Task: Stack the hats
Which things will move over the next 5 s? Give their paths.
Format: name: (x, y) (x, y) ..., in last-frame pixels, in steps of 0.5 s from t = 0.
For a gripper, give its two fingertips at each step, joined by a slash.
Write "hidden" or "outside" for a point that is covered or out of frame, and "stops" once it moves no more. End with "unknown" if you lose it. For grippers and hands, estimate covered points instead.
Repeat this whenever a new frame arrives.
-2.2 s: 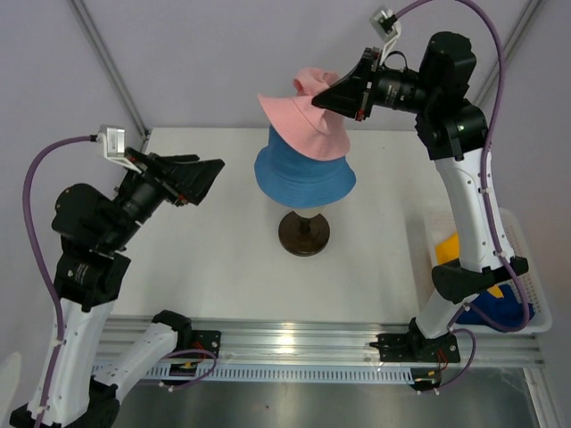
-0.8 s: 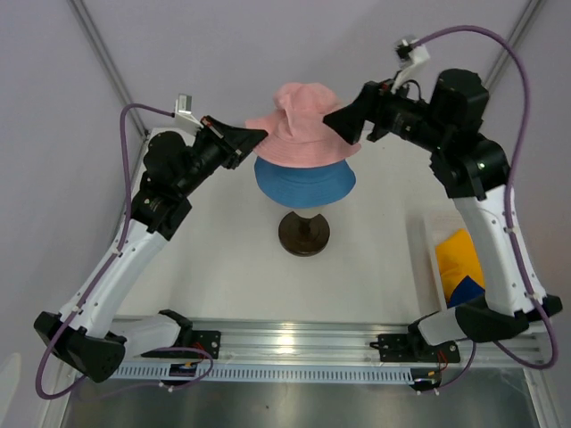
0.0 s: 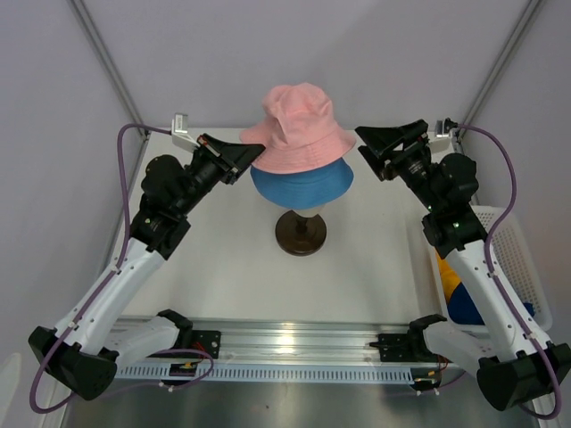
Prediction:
pink bucket hat: (298, 131) (296, 130) (297, 131) (296, 131) (298, 132) (302, 141) (306, 148) stops
robot's left gripper: (263, 146)/(263, 146) (265, 146)/(265, 146) (264, 146)/(264, 146) (263, 146)/(263, 146) (264, 148)/(264, 148) (262, 161)/(262, 161) (263, 175)/(263, 175) (260, 189)/(262, 188) (226, 163)/(235, 156) (253, 151)/(261, 141) (262, 142)/(262, 141)
robot's right gripper: (359, 127)/(362, 145) (344, 121)/(347, 141) (356, 123)/(359, 143) (347, 127)/(349, 147) (343, 133)/(343, 133) (353, 144)/(353, 144) (353, 163)/(353, 163) (353, 165)/(357, 169) (374, 143)/(382, 153) (363, 136)/(369, 146) (357, 134)/(362, 145)

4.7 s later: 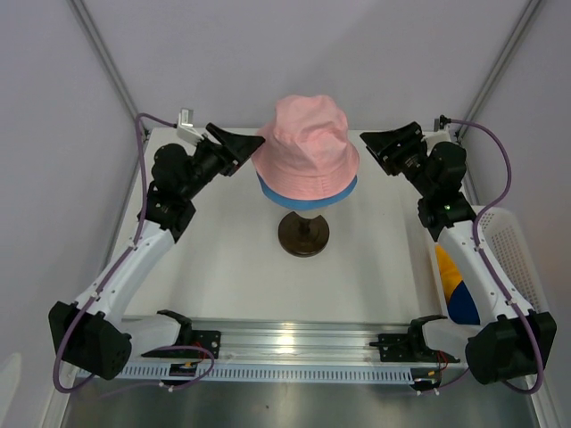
robot's left gripper: (255, 146)/(262, 138) (262, 142)/(262, 142) (263, 142)/(263, 142) (265, 147)/(265, 147) (261, 160)/(261, 160) (261, 162)/(261, 162) (228, 189)/(245, 175) (204, 186)/(229, 176) (197, 193)/(223, 186) (212, 194)/(237, 189) (202, 197)/(231, 193)
robot's right gripper: (363, 134)/(369, 144) (355, 134)/(360, 145) (350, 137)/(354, 148) (352, 147)/(352, 147) (352, 169)/(352, 169) (363, 169)/(363, 169) (388, 144)/(403, 160) (474, 210)/(493, 243) (488, 252)/(502, 289) (467, 220)/(487, 248) (454, 230)/(474, 254)

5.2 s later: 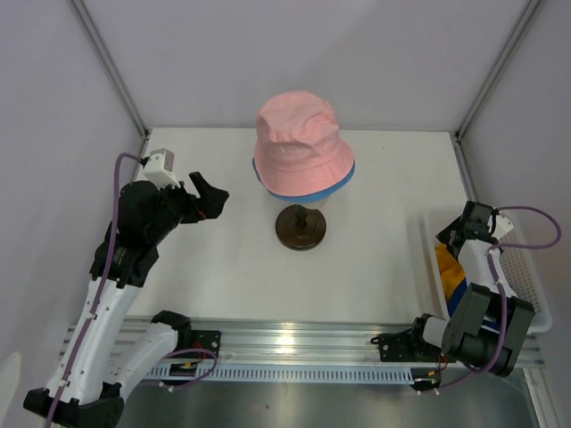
yellow bucket hat: (466, 266) (466, 267) (465, 265) (465, 264) (465, 265) (465, 262) (466, 236) (459, 174) (423, 107) (374, 87) (345, 84)
robot's left gripper: (197, 196)/(226, 192) (196, 194)/(225, 192) (196, 193)/(224, 191) (196, 192)/(224, 190) (196, 192)/(224, 189) (196, 192)/(224, 188) (195, 192)/(222, 188) (198, 192)/(225, 190) (219, 175)/(240, 187) (275, 118)/(294, 146) (316, 93)/(343, 126)
robot's right gripper: (449, 243)/(469, 265) (454, 243)/(467, 257) (479, 222)/(479, 222) (482, 186)/(500, 205) (450, 224)/(468, 243) (453, 238)/(454, 240) (472, 214)/(472, 214) (476, 159)/(476, 159) (442, 87)/(442, 87) (397, 49)/(397, 49) (363, 53)/(363, 53)

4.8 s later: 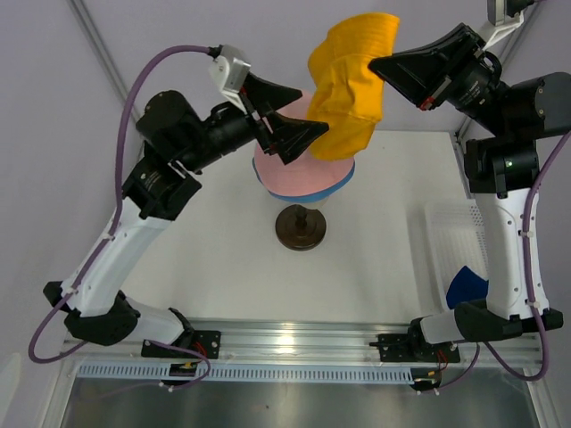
yellow bucket hat: (350, 86) (340, 80) (329, 70) (308, 72) (304, 81) (300, 91) (302, 91) (302, 91) (302, 90) (303, 89) (294, 102)
robot's left gripper: (302, 93)/(327, 122) (326, 104)/(338, 119) (308, 89)/(308, 89) (250, 84)/(250, 84) (242, 85)/(263, 78) (217, 116)/(229, 104) (257, 104)/(262, 93) (256, 110)/(263, 95) (258, 110)/(264, 95) (267, 97)/(268, 96) (240, 116)/(240, 116)
robot's right gripper: (372, 58)/(372, 58) (352, 53)/(352, 53) (352, 41)/(352, 41) (345, 35)/(345, 35) (338, 46)/(338, 46) (331, 62)/(331, 62) (330, 65)/(330, 65) (328, 65)/(328, 65) (327, 64)/(327, 64) (324, 62)/(324, 62) (317, 71)/(317, 71)

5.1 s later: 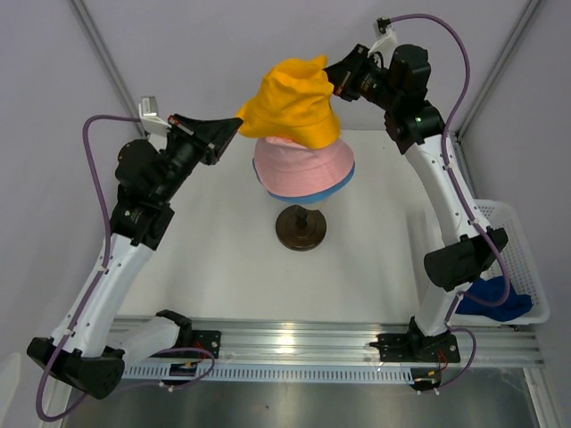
pink bucket hat: (302, 146) (302, 147) (301, 149) (300, 152) (300, 152) (300, 152) (299, 151) (305, 142) (300, 133) (299, 129) (299, 126)
yellow bucket hat: (293, 104) (294, 106) (294, 111) (290, 119) (290, 123) (292, 129) (296, 141) (302, 135) (299, 126) (298, 121) (298, 119)
light blue bucket hat: (303, 157) (304, 158) (303, 160) (302, 161) (302, 161) (302, 161) (301, 161) (305, 150) (302, 140) (300, 136) (299, 134)
hat stand with dark round base: (301, 190) (301, 191) (300, 191) (299, 193) (299, 193) (299, 193) (299, 192) (304, 184) (302, 174) (300, 171) (299, 169)
robot's left gripper: (239, 118)/(239, 118) (256, 136)/(256, 136) (263, 137)/(263, 137) (263, 148)/(263, 148) (268, 155)/(268, 155) (265, 167)/(265, 167) (273, 189)/(273, 189) (219, 177)/(234, 171) (235, 152)/(244, 143) (248, 132)/(254, 125) (248, 130)/(255, 120)
robot's right gripper: (315, 75)/(315, 75) (331, 81)/(347, 90) (378, 85)/(385, 98) (363, 120)/(360, 135) (333, 123)/(333, 134) (335, 132)/(335, 132) (338, 149)/(338, 149) (345, 134)/(345, 134) (341, 118)/(341, 118) stops

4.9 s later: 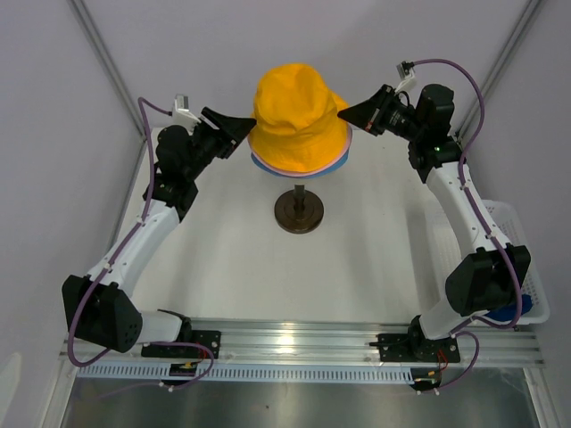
robot's left gripper: (248, 129)/(255, 120) (250, 134)/(254, 125) (251, 140)/(254, 131) (255, 136)/(255, 133) (256, 137)/(256, 137) (240, 127)/(248, 120) (240, 117)/(253, 105) (243, 123)/(252, 107) (246, 134)/(250, 119) (250, 132)/(250, 125) (251, 131)/(251, 131)

